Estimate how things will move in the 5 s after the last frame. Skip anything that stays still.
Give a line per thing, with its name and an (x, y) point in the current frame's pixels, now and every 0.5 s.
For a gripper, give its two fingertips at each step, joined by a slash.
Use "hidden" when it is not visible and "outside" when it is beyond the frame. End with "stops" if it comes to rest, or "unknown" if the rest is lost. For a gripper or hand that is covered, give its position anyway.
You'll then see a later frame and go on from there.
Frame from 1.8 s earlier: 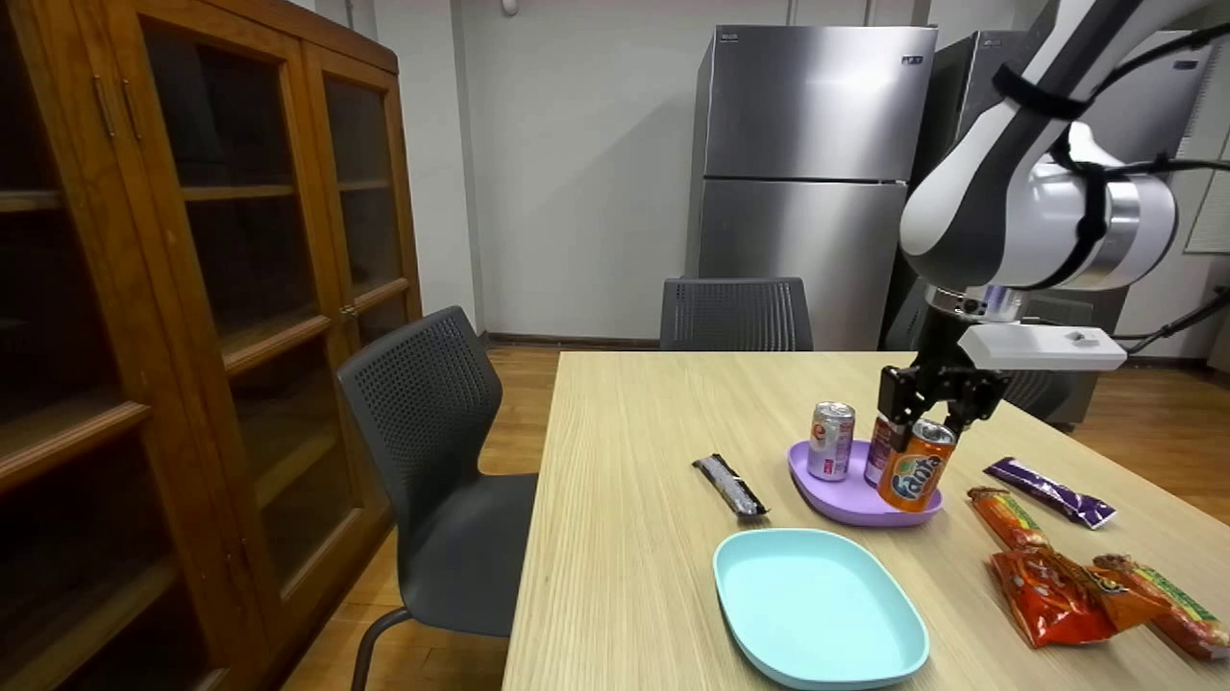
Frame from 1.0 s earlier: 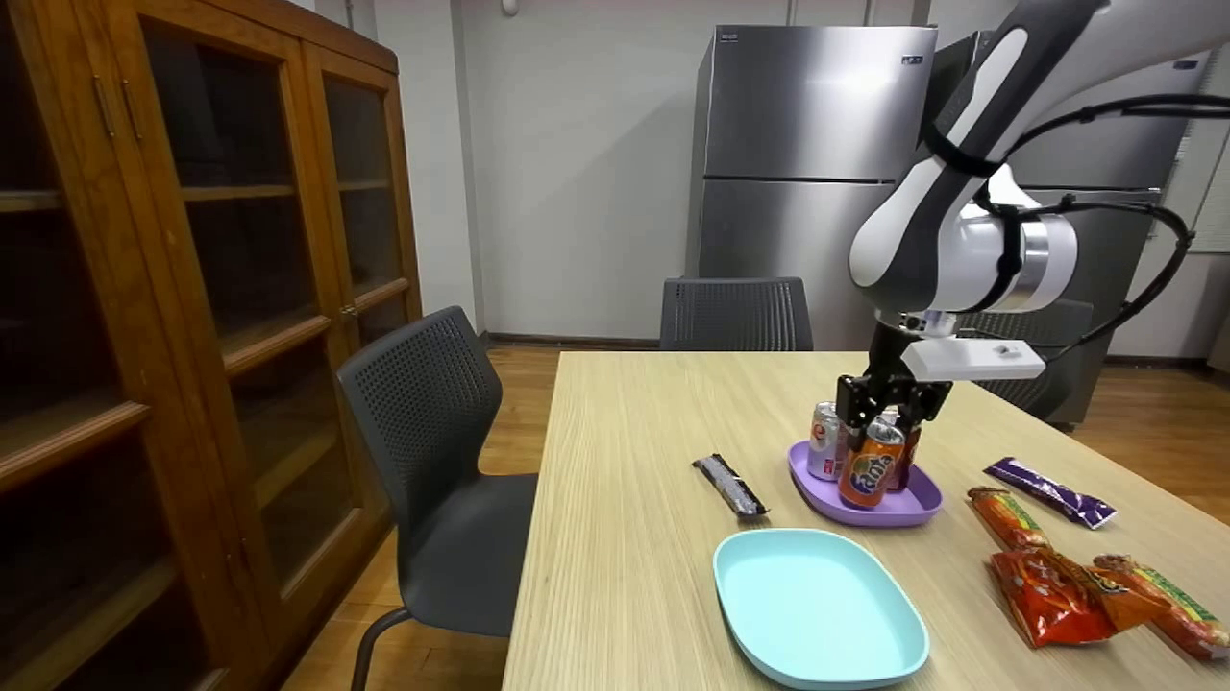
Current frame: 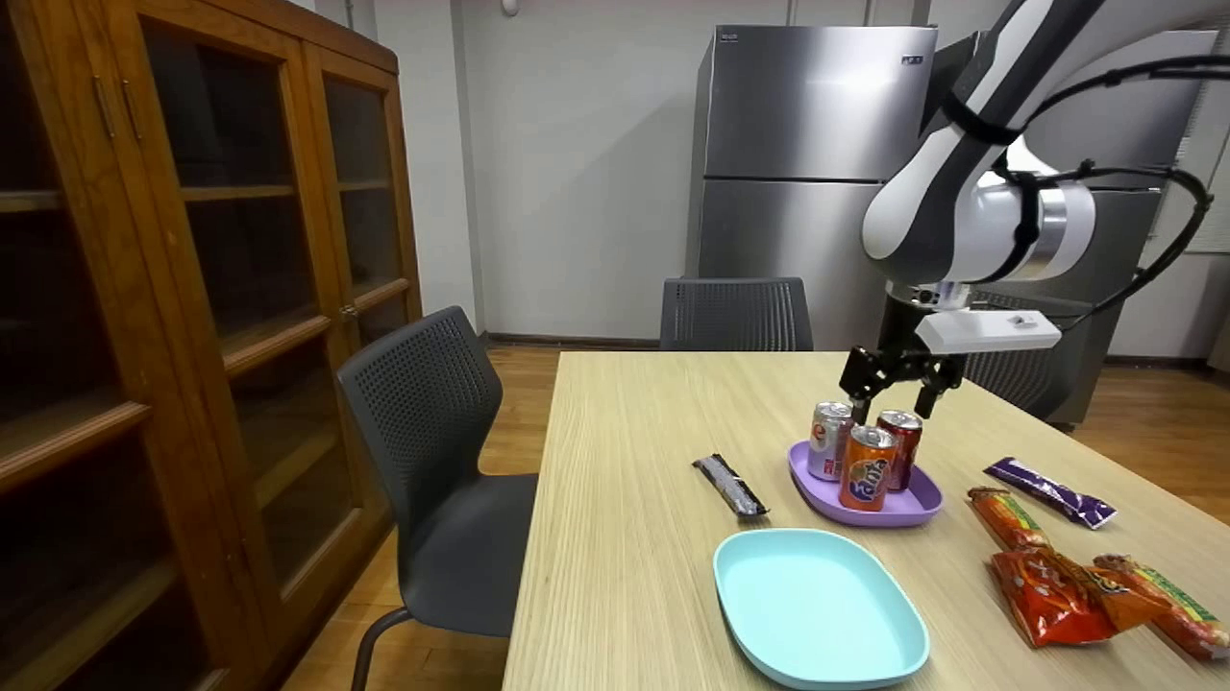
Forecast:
gripper: (918, 414)/(862, 423) (1005, 387)/(941, 395) (1090, 395)/(1014, 398) (1108, 397)/(1030, 399) (1133, 432)/(1047, 432) (1126, 473)/(1037, 469) (1107, 490)/(1020, 484) (1088, 507)/(1004, 501) (1075, 521)/(994, 515) (1050, 526)/(998, 523) (1034, 525)/(999, 522)

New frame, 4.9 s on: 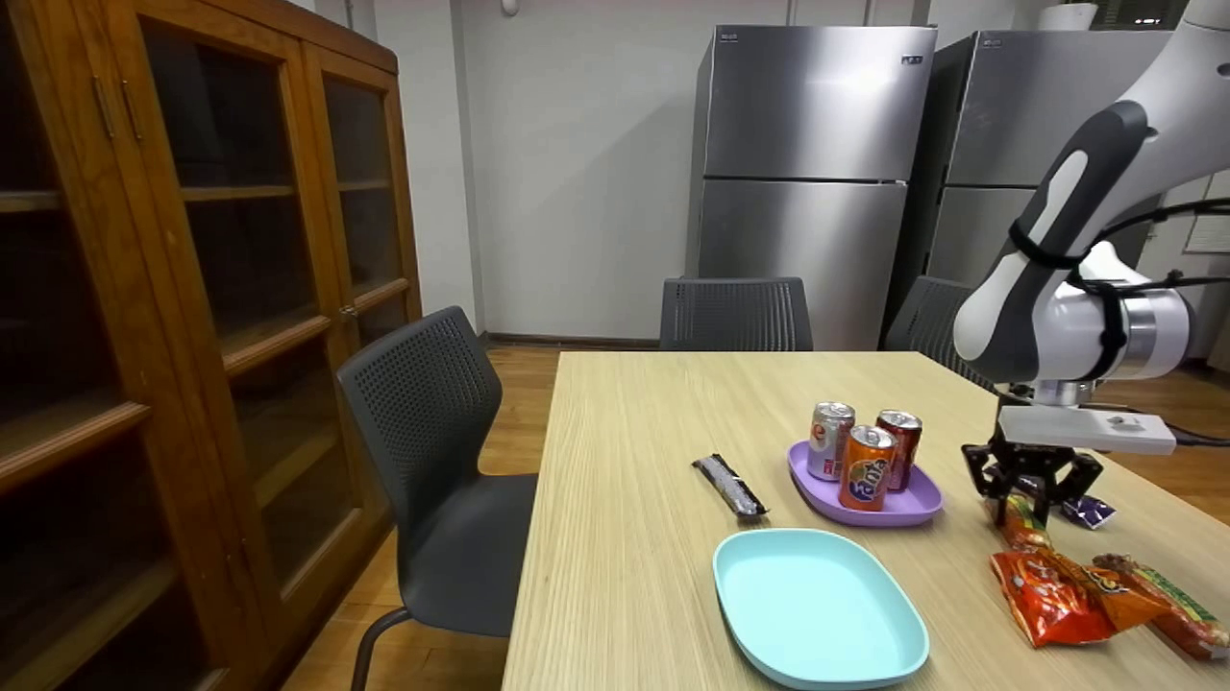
orange granola bar: (1024, 524) (1020, 512) (1012, 508) (982, 530) (926, 556) (865, 577) (821, 592) (788, 601) (782, 614) stops
gripper: (1036, 527)/(1001, 524) (1028, 510)/(993, 507) (1029, 506)/(993, 504) (1005, 533)/(968, 531) (936, 555)/(901, 559) (872, 571)/(840, 579) (827, 583)/(796, 593) (794, 594)/(765, 605) (797, 580)/(744, 599) (797, 515)/(735, 532) (785, 472)/(727, 488)

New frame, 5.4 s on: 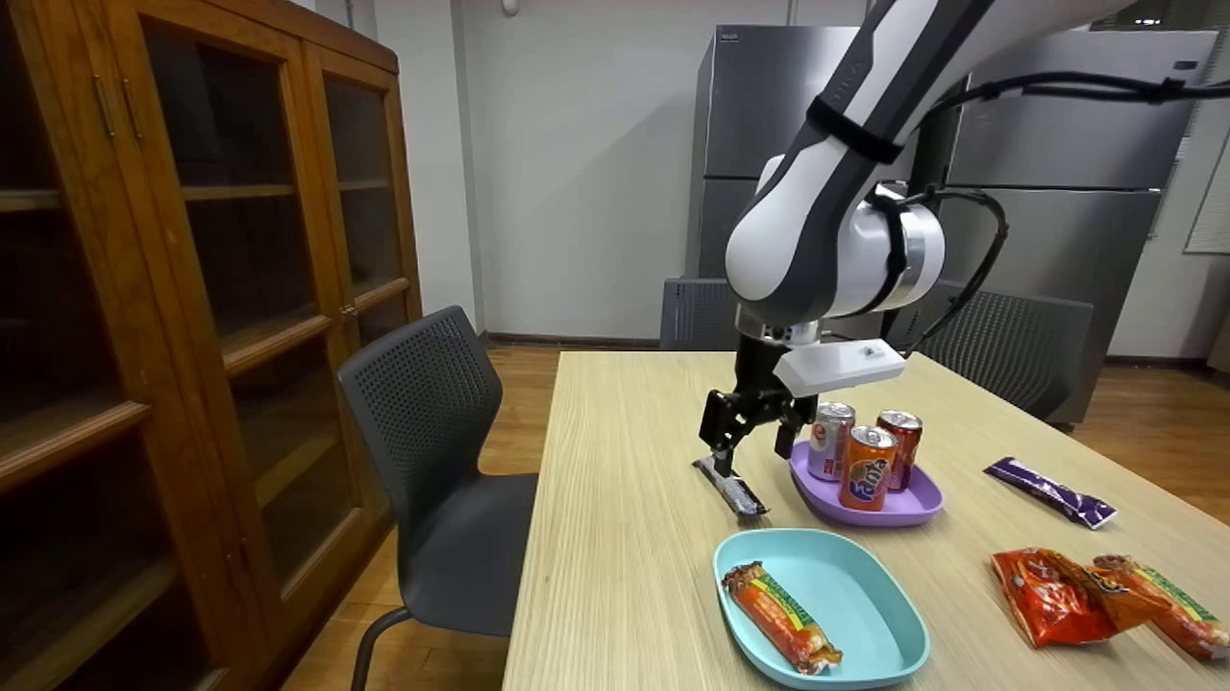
silver and black snack bar: (730, 486) (730, 486) (730, 486) (730, 486) (730, 486) (728, 486) (727, 475) (728, 460) (766, 498) (812, 550) (842, 590)
gripper: (777, 455)/(725, 474) (764, 455)/(712, 473) (758, 464)/(704, 477) (757, 471)/(701, 481) (755, 477)/(700, 486) (744, 488)/(706, 495) (727, 486)/(714, 488) (726, 465)/(712, 467) (766, 492)/(752, 495) (815, 551)/(800, 557) (846, 596)/(831, 602)

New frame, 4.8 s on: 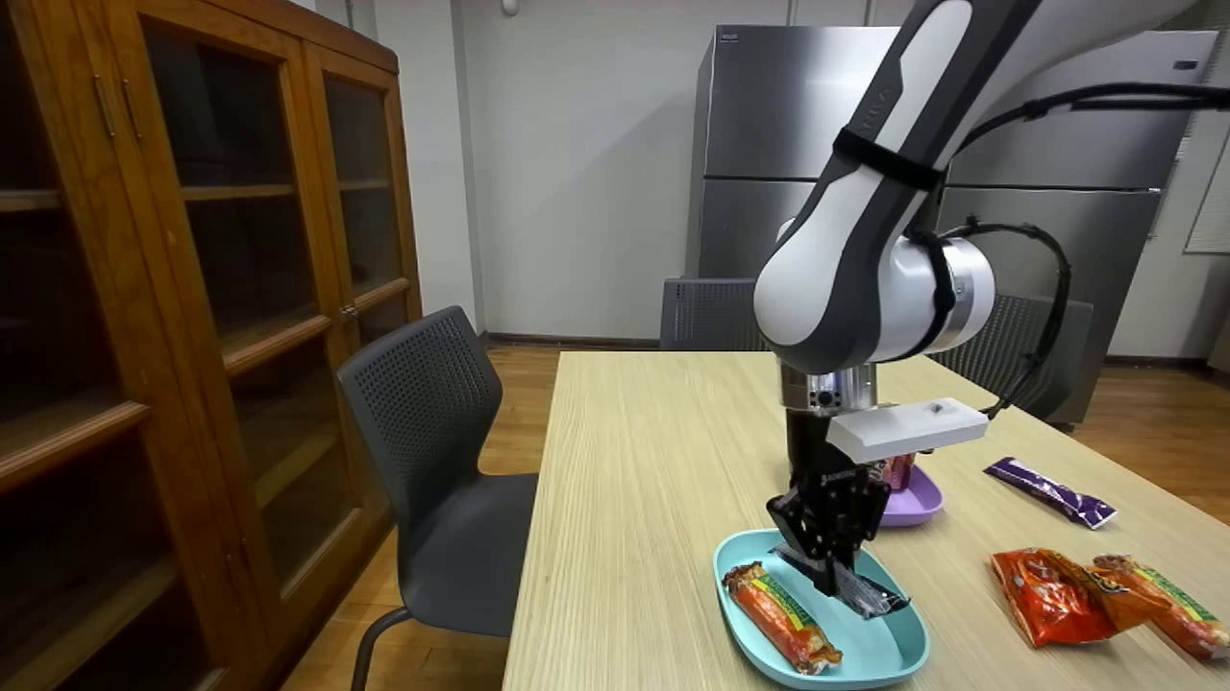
silver and black snack bar: (840, 582) (842, 598) (839, 607) (836, 613) stops
gripper: (841, 584)/(826, 591) (845, 603)/(830, 610) (842, 609)/(821, 618) (859, 571)/(801, 593) (899, 505)/(831, 518) (954, 470)/(887, 479) (1020, 458)/(954, 462) (1063, 448)/(998, 454) (1068, 453)/(1002, 459) (1092, 459)/(1024, 464) (1106, 453)/(1038, 457)

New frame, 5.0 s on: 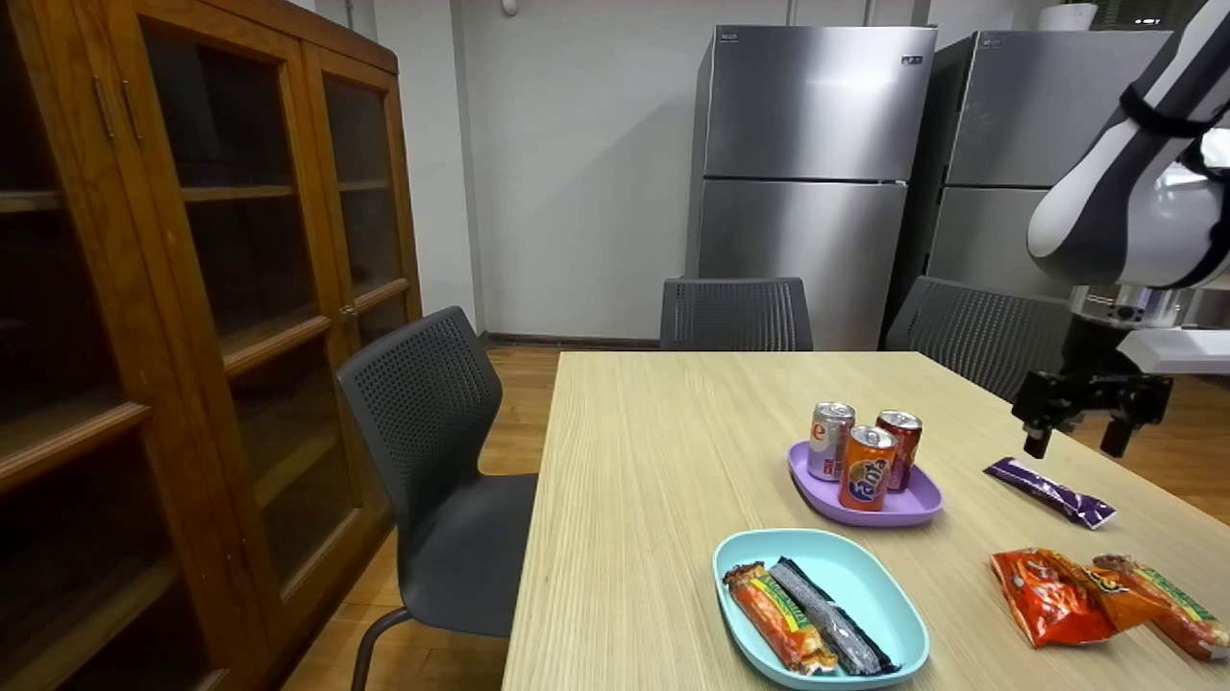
purple snack bar: (1049, 491) (1049, 491) (1049, 491) (1049, 491) (1049, 491) (1054, 479) (1059, 467) (1066, 458) (1072, 467) (1037, 489) (979, 515)
gripper: (1106, 453)/(1038, 457) (1103, 454)/(1042, 462) (1093, 462)/(1036, 469) (1072, 471)/(1019, 479) (1062, 479)/(1014, 487) (1046, 487)/(1028, 490) (1046, 481)/(1038, 482) (1057, 456)/(1049, 457) (1065, 465)/(1056, 467) (1025, 487)/(1016, 490) (962, 511)/(953, 514)

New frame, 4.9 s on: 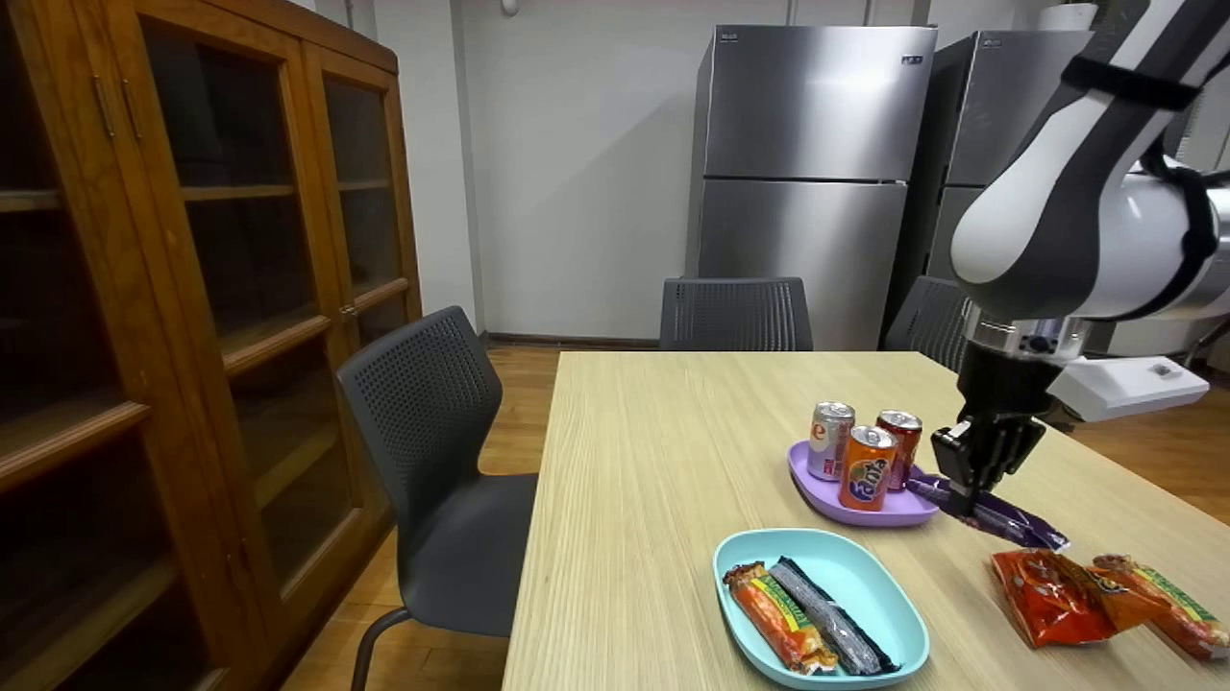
purple snack bar: (986, 513) (932, 531) (907, 572) (884, 580) (868, 594) stops
gripper: (970, 509)/(961, 512) (919, 529)/(910, 532) (890, 568)/(882, 572) (866, 579)/(857, 583) (860, 577)/(840, 587) (885, 532)/(835, 553) (941, 489)/(886, 504) (1018, 478)/(960, 489) (1095, 492)/(1031, 498) (1154, 508)/(1082, 513) (1175, 543)/(1096, 544)

